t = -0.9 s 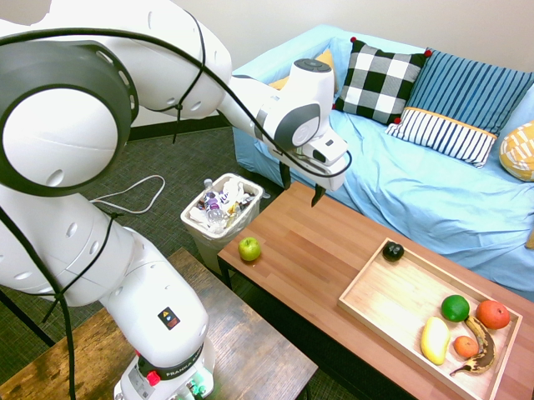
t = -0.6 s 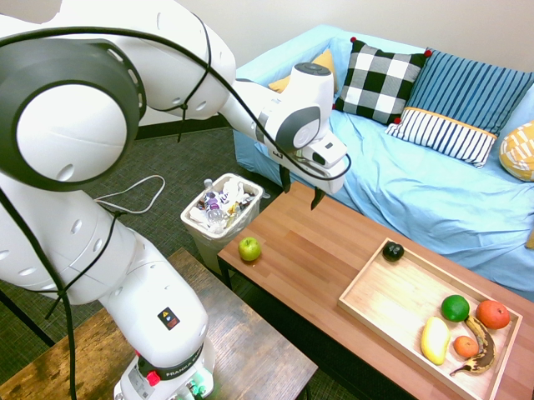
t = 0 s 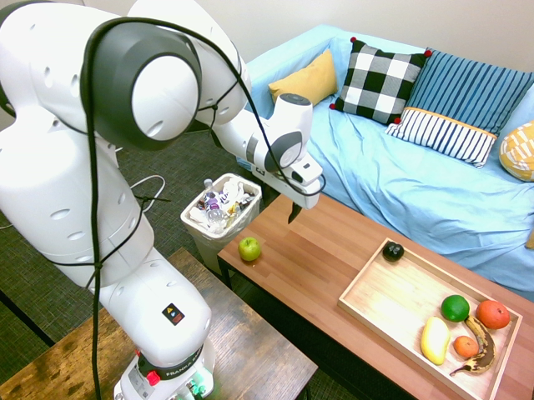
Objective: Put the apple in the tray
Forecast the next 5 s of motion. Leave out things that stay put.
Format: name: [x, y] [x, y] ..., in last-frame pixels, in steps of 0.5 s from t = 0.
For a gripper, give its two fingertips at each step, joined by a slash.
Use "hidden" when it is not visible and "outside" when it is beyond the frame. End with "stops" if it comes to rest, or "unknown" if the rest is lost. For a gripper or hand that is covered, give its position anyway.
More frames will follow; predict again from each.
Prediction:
green apple: [249, 249] [249, 249] [249, 249] [249, 249] [249, 249] [251, 245] [284, 209] [349, 217] [397, 252] [399, 269] [401, 287]
gripper: [288, 220]/[267, 205] [270, 236]/[250, 222] [259, 247]/[239, 234] [259, 250]/[240, 237] [258, 254]/[240, 241] [258, 251]/[243, 240] [290, 212]/[275, 200] [359, 225]/[342, 209] [406, 263]/[390, 245] [412, 289]/[397, 271] [409, 301]/[394, 282]

